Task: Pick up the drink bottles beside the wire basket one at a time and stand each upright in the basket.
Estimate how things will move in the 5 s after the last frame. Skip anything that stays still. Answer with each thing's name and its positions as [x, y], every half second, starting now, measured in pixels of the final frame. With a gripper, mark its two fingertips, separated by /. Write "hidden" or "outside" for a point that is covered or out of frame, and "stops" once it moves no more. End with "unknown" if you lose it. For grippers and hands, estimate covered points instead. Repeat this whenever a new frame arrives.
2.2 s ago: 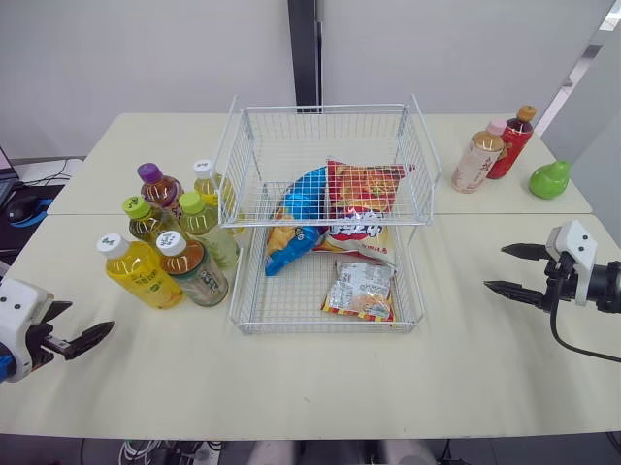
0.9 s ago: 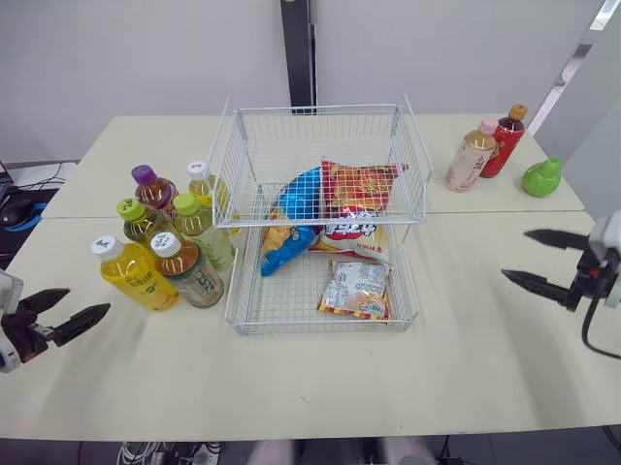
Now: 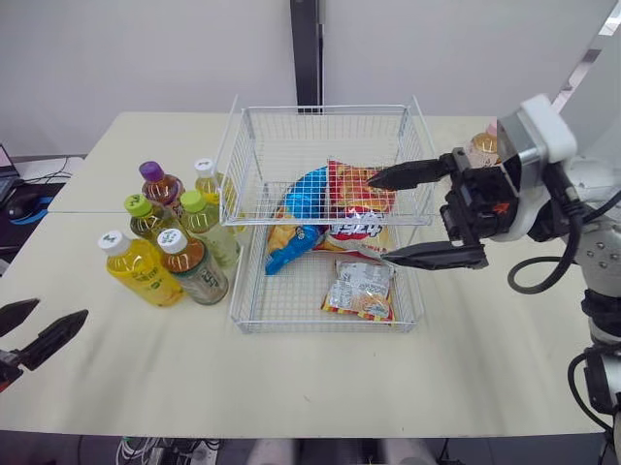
yellow passion fruit drink bottle with white cap: [142, 270] [139, 273] [137, 275] [137, 275] [101, 251] [85, 143] [208, 38] [330, 64] [367, 94] [364, 94] [360, 95]
green tea bottle with printed green cap: [159, 232] [156, 233] [153, 234] [153, 234] [155, 233] [154, 230] [149, 231] hidden hidden hidden [142, 234]
iced tea bottle with purple cap: [170, 198] [166, 199] [163, 201] [163, 201] [165, 198] [164, 195] [156, 195] [151, 196] hidden hidden [149, 197]
amber jasmine tea bottle with white cap: [193, 269] [190, 271] [188, 272] [188, 272] [190, 270] [189, 268] [184, 270] [181, 271] stops
pale green plum tea bottle with green cap: [210, 231] [206, 232] [204, 232] [204, 232] [206, 231] [206, 229] [199, 229] [196, 231] hidden hidden [193, 231]
yellow bottle with green label patch: [219, 196] [216, 197] [213, 199] [213, 199] [215, 197] [216, 195] [208, 195] [204, 195] hidden hidden [201, 195]
left gripper: [40, 299]/[88, 311] [62, 260]/[112, 270] [84, 228]/[133, 236] [105, 229]/[140, 237] [76, 199]/[98, 207] [12, 150]/[35, 161] outside outside [383, 27]/[407, 47] [347, 15]/[372, 32] [225, 37]/[248, 47]
right gripper: [367, 182]/[380, 256] [365, 192]/[377, 263] [362, 201]/[373, 269] [361, 201]/[371, 271] [377, 184]/[385, 256] [417, 154]/[412, 220] [449, 155]/[427, 210] [472, 156]/[439, 204] [475, 149]/[436, 196] [463, 150]/[427, 197] [441, 147]/[414, 199]

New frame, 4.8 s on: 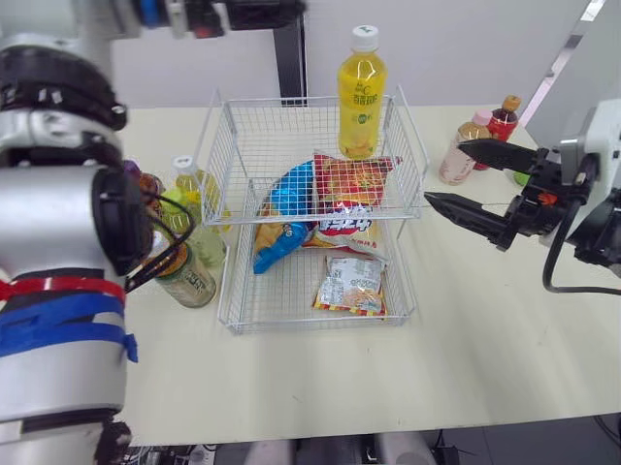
green tea bottle with printed green cap: [144, 234] [141, 234] [139, 234] [145, 230] [141, 232] [141, 232] [141, 232] [72, 173] [142, 38] [200, 34] [247, 66]
left gripper: [289, 0]/[307, 7] [128, 93]/[160, 109] [0, 205]/[40, 225] [26, 222]/[81, 228] [71, 193]/[118, 196] [96, 192]/[131, 196] [122, 192]/[143, 196] [40, 107]/[63, 115] outside outside outside
right gripper: [457, 145]/[423, 194] [418, 150]/[401, 206] [374, 158]/[376, 226] [345, 165]/[347, 233] [343, 168]/[344, 236] [342, 166]/[342, 234] [342, 165]/[341, 232] [392, 127]/[382, 190] [415, 137]/[402, 198] [426, 136]/[409, 196] [436, 128]/[413, 187]

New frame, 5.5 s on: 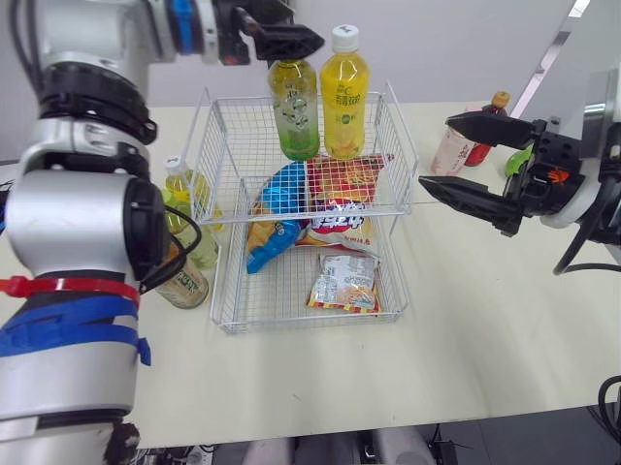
yellow passion fruit drink bottle with white cap: [344, 95] [348, 96] [352, 97] [353, 97] [354, 98] [355, 99] [351, 98] [358, 98] [346, 96] stops
green tea bottle with printed green cap: [294, 99] [298, 99] [301, 99] [303, 99] [304, 99] [305, 100] [302, 99] [309, 98] [296, 98] stops
iced tea bottle with purple cap: [138, 197] [141, 196] [145, 196] [147, 195] [148, 195] [149, 195] [140, 195] [114, 90] [186, 24] [233, 77] [243, 97]
yellow bottle with green label patch: [192, 196] [195, 195] [198, 194] [200, 194] [201, 193] [203, 193] [199, 194] [204, 191] [193, 195] stops
left gripper: [294, 12]/[324, 42] outside outside outside outside [140, 159]/[160, 161] [129, 159]/[149, 162] [101, 32]/[119, 34] outside [235, 4]/[255, 15] [246, 26]/[273, 44]
right gripper: [445, 121]/[418, 178] [406, 130]/[387, 192] [366, 139]/[356, 206] [351, 150]/[340, 216] [341, 161]/[328, 226] [332, 172]/[317, 236] [338, 163]/[322, 227] [361, 151]/[344, 214] [376, 140]/[354, 200] [403, 122]/[377, 180] [407, 119]/[380, 176]

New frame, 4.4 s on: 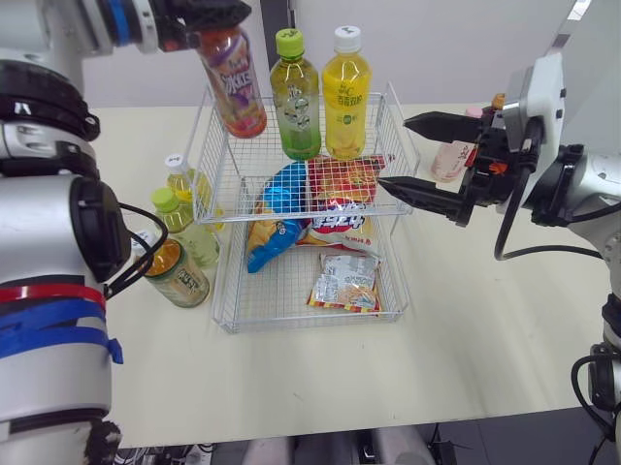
green tea bottle with printed green cap: [294, 97] [294, 97] [295, 98] [293, 100] [305, 101] [308, 102] [308, 102] [308, 102] [308, 102] [306, 101] [300, 100]
iced tea bottle with purple cap: [231, 73] [241, 93] [243, 97] [243, 97] [253, 98] [258, 99] [257, 99] [256, 99] [256, 99] [255, 98] [249, 96]
amber jasmine tea bottle with white cap: [171, 271] [171, 271] [171, 271] [171, 271] [179, 267] [181, 266] [181, 266] [182, 266] [150, 245] [115, 129] [205, 84]
yellow bottle with green label patch: [193, 195] [193, 195] [193, 195] [193, 195] [203, 193] [206, 193] [206, 193] [206, 193] [206, 193] [204, 193] [199, 194]
left gripper: [233, 0]/[251, 10] [244, 22]/[269, 38] [170, 5]/[202, 9] [83, 86]/[125, 108] [64, 220]/[107, 242] [99, 241]/[148, 254] [127, 227]/[180, 235] [153, 223]/[188, 228] [128, 195]/[152, 202] outside outside
right gripper: [403, 123]/[376, 180] [406, 120]/[380, 177] [407, 118]/[382, 175] [396, 131]/[378, 191] [360, 169]/[362, 236] [343, 198]/[352, 269] [345, 199]/[355, 268] [349, 196]/[359, 264] [360, 186]/[367, 253] [382, 174]/[383, 239] [403, 166]/[396, 226]

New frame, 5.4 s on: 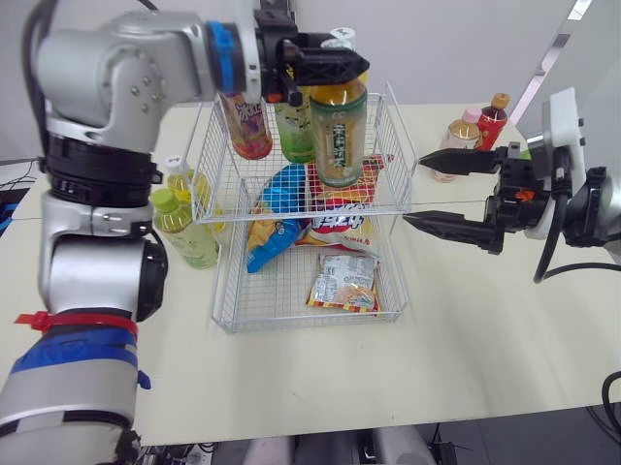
green tea bottle with printed green cap: [293, 100] [293, 100] [290, 101] [299, 102] [307, 103] [307, 104] [304, 104] [302, 104] [299, 103] stops
iced tea bottle with purple cap: [243, 96] [243, 96] [240, 97] [249, 98] [258, 99] [258, 99] [255, 99] [252, 100] [250, 99] stops
amber jasmine tea bottle with white cap: [338, 116] [343, 130] [337, 130] [344, 131] [352, 132] [351, 132] [349, 132] [346, 132] stops
pale green plum tea bottle with green cap: [184, 230] [184, 230] [182, 231] [190, 228] [197, 226] [197, 226] [195, 227] [192, 228] [218, 173] [243, 118] [267, 94]
yellow bottle with green label patch: [193, 195] [193, 195] [191, 196] [199, 194] [206, 192] [206, 192] [204, 193] [202, 194] [200, 194] stops
left gripper: [347, 41]/[370, 65] [361, 55]/[383, 82] [267, 0]/[293, 3] [172, 101]/[210, 107] [77, 203]/[126, 212] [92, 213]/[135, 220] [134, 200]/[166, 205] [177, 187]/[198, 190] [209, 115]/[231, 121] [242, 43]/[264, 53] [272, 11]/[295, 25]
right gripper: [418, 161]/[402, 216] [428, 169]/[411, 223] [431, 164]/[414, 221] [393, 172]/[385, 235] [356, 180]/[356, 249] [350, 184]/[349, 253] [353, 187]/[347, 254] [355, 190]/[345, 255] [374, 177]/[361, 240] [393, 165]/[377, 226] [407, 156]/[388, 216]

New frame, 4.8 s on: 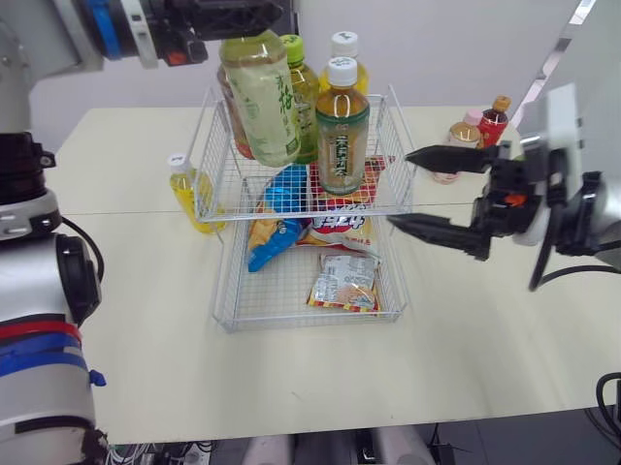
amber jasmine tea bottle with white cap: [342, 129] [349, 129] [356, 130] [356, 130] [357, 130] [360, 131] [358, 131] [357, 131] [360, 131] [362, 131] [355, 130]
pale green plum tea bottle with green cap: [258, 85] [280, 106] [303, 127] [303, 127] [305, 128] [308, 128] [306, 128] [304, 128] [307, 128] [310, 127] [301, 128]
yellow bottle with green label patch: [196, 195] [196, 195] [196, 195] [197, 195] [198, 195] [201, 194] [199, 194] [197, 195] [188, 174] [157, 85] [217, 72]
left gripper: [262, 0]/[283, 12] [287, 27]/[311, 45] [312, 54]/[340, 78] [211, 49]/[249, 78] [70, 75]/[122, 99] [90, 133]/[136, 152] [136, 144]/[178, 159] [175, 154]/[210, 164] [171, 128]/[195, 136] [138, 15]/[163, 28] [205, 2]/[227, 5]
right gripper: [405, 157]/[386, 217] [411, 155]/[391, 214] [417, 152]/[396, 211] [406, 159]/[385, 220] [385, 169]/[365, 232] [390, 178]/[371, 241] [396, 184]/[377, 247] [399, 189]/[382, 252] [397, 189]/[379, 251] [395, 191]/[374, 252] [394, 185]/[374, 245]

